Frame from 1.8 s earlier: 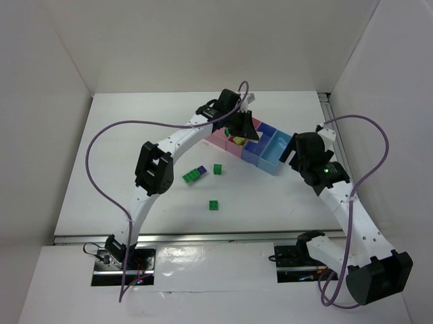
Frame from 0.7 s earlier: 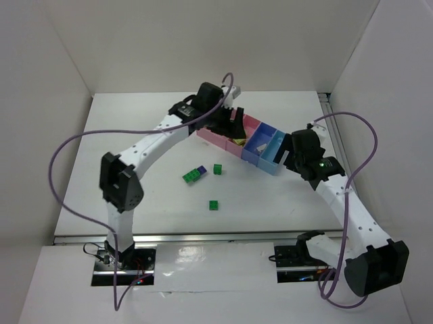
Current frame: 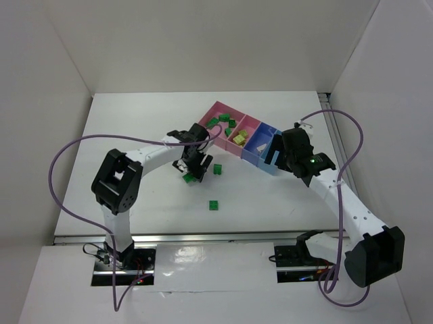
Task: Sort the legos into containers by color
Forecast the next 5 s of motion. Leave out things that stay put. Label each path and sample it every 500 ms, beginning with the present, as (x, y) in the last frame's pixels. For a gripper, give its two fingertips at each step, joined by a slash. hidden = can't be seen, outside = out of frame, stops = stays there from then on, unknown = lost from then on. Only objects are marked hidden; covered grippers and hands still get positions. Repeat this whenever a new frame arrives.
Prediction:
green lego brick: (189, 178) (189, 178) (189, 179) hidden (212, 151) (214, 148) (213, 146) stops
green lego brick: hidden hidden hidden (205, 169) (217, 157) (222, 152) (221, 149) stops
purple lego brick: hidden hidden hidden (208, 162) (217, 147) (220, 143) (219, 141) stops
robot's left gripper: (183, 171)/(199, 179) (186, 176)/(198, 182) (186, 180)/(195, 185) (188, 180)/(193, 182) (208, 164)/(211, 165) (214, 160)/(215, 161) (213, 158)/(213, 158) stops
robot's right gripper: (269, 158)/(290, 165) (268, 158)/(289, 165) (266, 157)/(287, 164) (263, 157)/(284, 164) (226, 154)/(238, 153) (220, 145)/(223, 143) (220, 141)/(221, 140) (216, 147)/(217, 146) (215, 147)/(216, 146) stops

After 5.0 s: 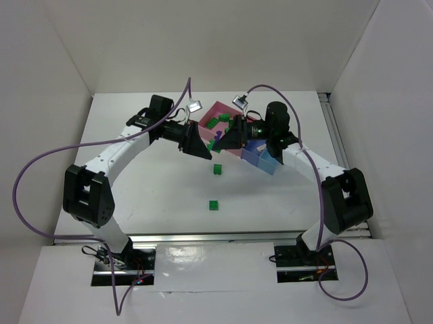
green lego brick: (211, 144) (208, 142) (217, 121) (222, 110) (222, 123) (221, 131) hidden hidden hidden (221, 131) (221, 131)
green lego brick: (218, 149) (225, 148) (245, 147) (256, 149) (249, 157) (244, 163) (242, 165) (242, 165) (236, 167) (247, 156) hidden
purple lego brick: (217, 140) (222, 140) hidden hidden hidden (241, 155) (239, 157) (238, 157) (231, 161) (223, 154) (251, 144)
robot's left gripper: (211, 157)/(211, 157) (209, 154)/(209, 155) (210, 142)/(212, 143) (216, 120)/(223, 119) (217, 123)/(229, 122) (231, 138)/(230, 140) (241, 149)/(241, 151) (243, 151)/(243, 152) (232, 154)/(232, 154) (222, 147)/(223, 147) (249, 139)/(251, 139)
robot's right gripper: (213, 147)/(213, 146) (218, 146)/(220, 146) (238, 143)/(243, 144) (258, 143)/(265, 145) (251, 150)/(257, 150) (238, 162)/(241, 162) (237, 162)/(239, 161) (236, 162)/(238, 162) (231, 165)/(234, 165) (236, 155)/(241, 155) (282, 135)/(290, 139)

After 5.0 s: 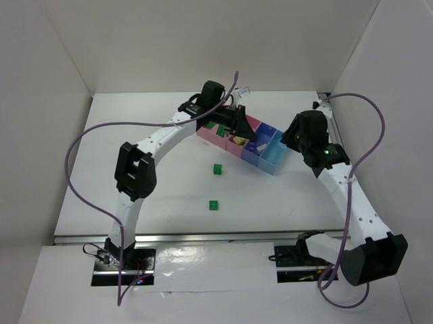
green lego brick: hidden hidden hidden hidden hidden hidden (219, 119) (216, 130) hidden hidden hidden
purple lego brick: (252, 144) (275, 147) (272, 158) stops
robot's left gripper: (252, 138)/(254, 139) (272, 141)/(275, 141) (268, 141)/(279, 141) (240, 131)/(252, 128) (180, 144)/(197, 141) (185, 168)/(203, 168) (196, 169)/(213, 170) (202, 168)/(220, 170) (211, 169)/(225, 170) (210, 166)/(222, 167) (212, 167)/(216, 168)
robot's right gripper: (284, 135)/(292, 139) (296, 145)/(304, 150) (295, 148)/(303, 152) (277, 139)/(285, 142) (231, 115)/(238, 117) (220, 111)/(232, 112) (220, 104)/(228, 105) (218, 110)/(229, 111) (224, 107)/(237, 108) (229, 106)/(241, 107) (230, 108)/(242, 109)

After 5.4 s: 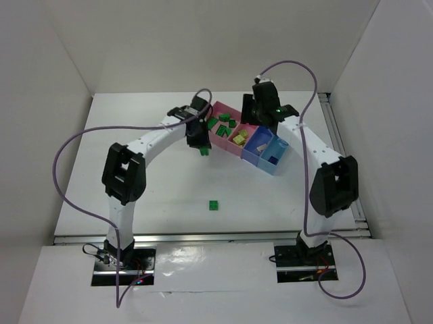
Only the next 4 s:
square green lego brick: (204, 151) (220, 120) (223, 118) (224, 117) (224, 117) hidden hidden hidden (224, 117)
square green lego brick: (213, 205) (213, 205) (213, 205) (213, 205) hidden hidden hidden (225, 124) (225, 124)
robot's left gripper: (201, 148)/(206, 148) (216, 116)/(226, 114) (200, 115)/(216, 111) (155, 128)/(173, 121) (154, 135)/(171, 128) (151, 137)/(168, 130) (137, 137)/(154, 129) (143, 138)/(160, 130) (151, 140)/(169, 133)
robot's right gripper: (243, 118)/(256, 119) (267, 127)/(282, 131) (229, 165)/(245, 164) (207, 208)/(224, 202) (209, 209)/(217, 206) (207, 166)/(215, 164) (209, 115)/(227, 114) (239, 117)/(261, 119) (277, 141)/(300, 148)

